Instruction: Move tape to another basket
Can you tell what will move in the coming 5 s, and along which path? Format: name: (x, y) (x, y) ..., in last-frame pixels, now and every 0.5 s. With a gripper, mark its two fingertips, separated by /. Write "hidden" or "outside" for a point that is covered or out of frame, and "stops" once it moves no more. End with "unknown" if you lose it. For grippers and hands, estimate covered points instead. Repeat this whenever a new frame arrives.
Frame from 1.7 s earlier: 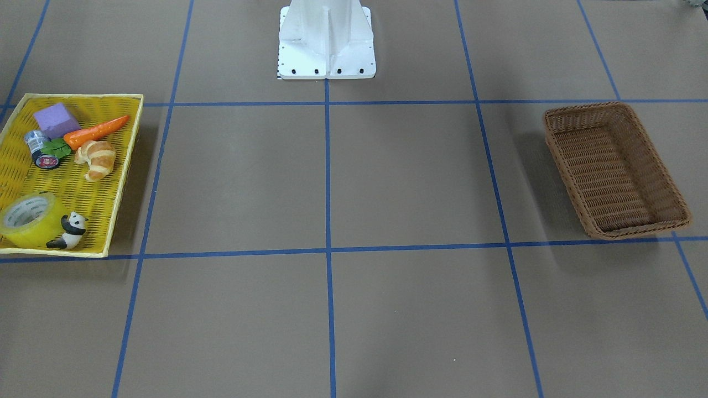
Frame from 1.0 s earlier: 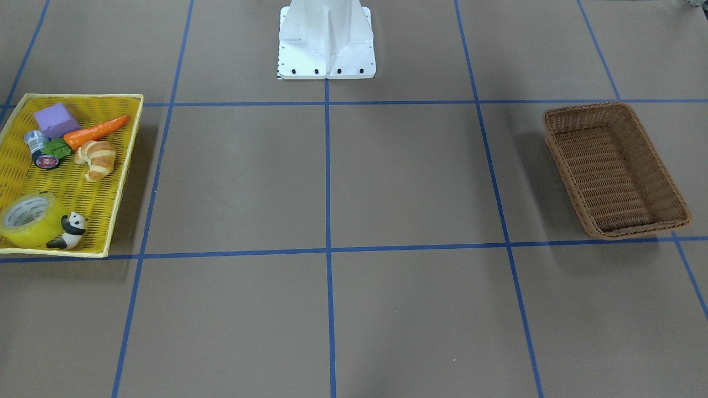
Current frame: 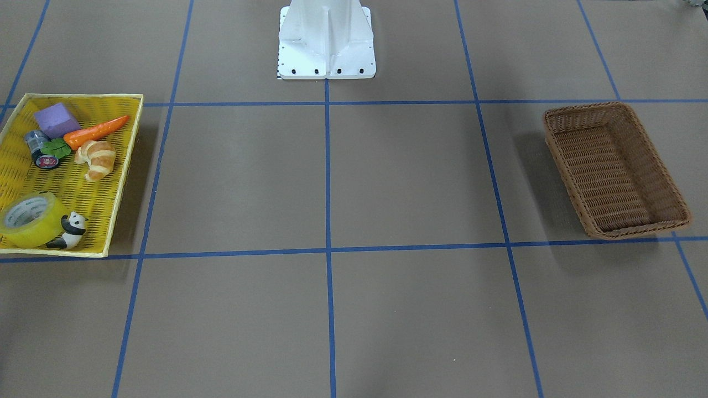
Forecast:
yellow tape roll: (32, 219) (32, 219) (32, 219) (32, 219) (32, 219) (35, 217) (38, 214) (39, 210) (27, 197) (85, 176) (159, 149)
robot's right gripper: outside outside (19, 229)/outside (24, 223)/outside (31, 218)/outside (36, 218)/outside (36, 223)/(13, 238) (31, 227)/(22, 233) (18, 215)/(10, 222) (47, 203)/(38, 210) (153, 170)/(144, 177)

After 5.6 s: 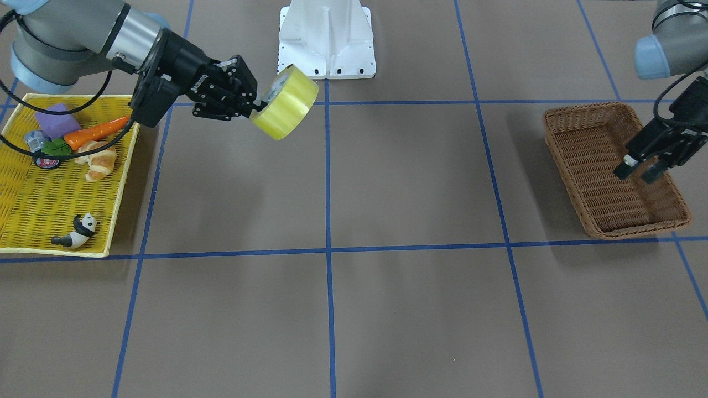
yellow tape roll: (284, 102) (309, 67) (334, 33) (341, 17) (341, 8) (342, 1) (341, 2) (341, 2) (343, 2) (352, 2) (361, 2)
robot's left gripper: (644, 181)/(618, 177) (536, 144)/(525, 140) (470, 100)/(461, 81) (404, 31)/outside outside outside outside outside outside outside outside
robot's right gripper: (272, 120)/(265, 126) (308, 75)/(303, 81) (328, 48)/(324, 56) (335, 31)/(331, 39) (339, 5)/(336, 15) outside/(335, 3) outside/(335, 5) outside/(335, 6) outside/(335, 6) outside/(335, 7) outside/(331, 11)

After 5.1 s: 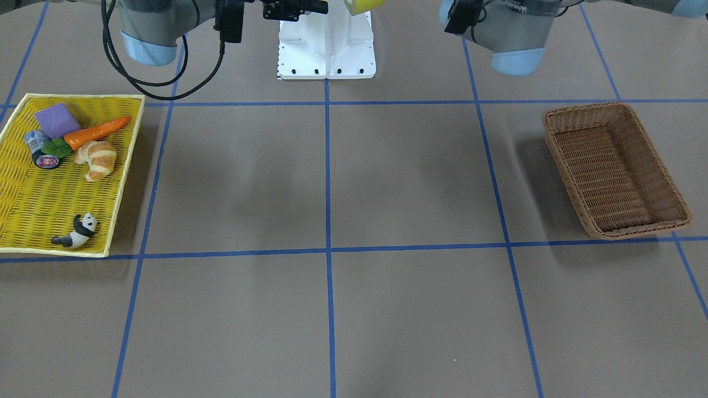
yellow tape roll: (364, 2) (366, 3) (426, 44) (495, 92) (564, 139) (609, 152) (654, 164) (651, 166) (628, 164) (611, 166) (603, 174)
robot's left gripper: outside outside (387, 16)/(387, 7) (460, 100)/(456, 94) (543, 134)/(537, 130) (597, 147)/(591, 143) (638, 162)/(629, 158) (630, 157)/(620, 155) (610, 154)/(601, 152) (619, 156)/(592, 151) (662, 151)/(620, 144)
robot's right gripper: outside/(329, 13) outside/(315, 24) (275, 51)/(261, 85) (186, 154)/(166, 178) (101, 225)/(70, 244) (18, 269)/outside outside outside outside stops

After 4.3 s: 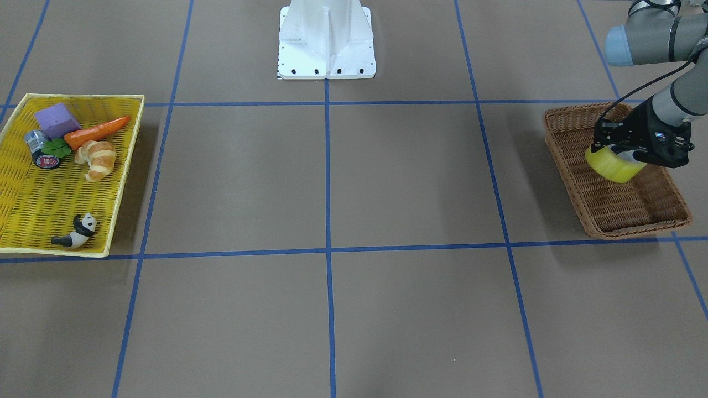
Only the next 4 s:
yellow tape roll: (615, 163) (607, 170) (601, 176) stops
robot's left gripper: (607, 153)/(595, 151) (639, 155)/(600, 148) (707, 144)/(664, 137) outside outside outside outside stops

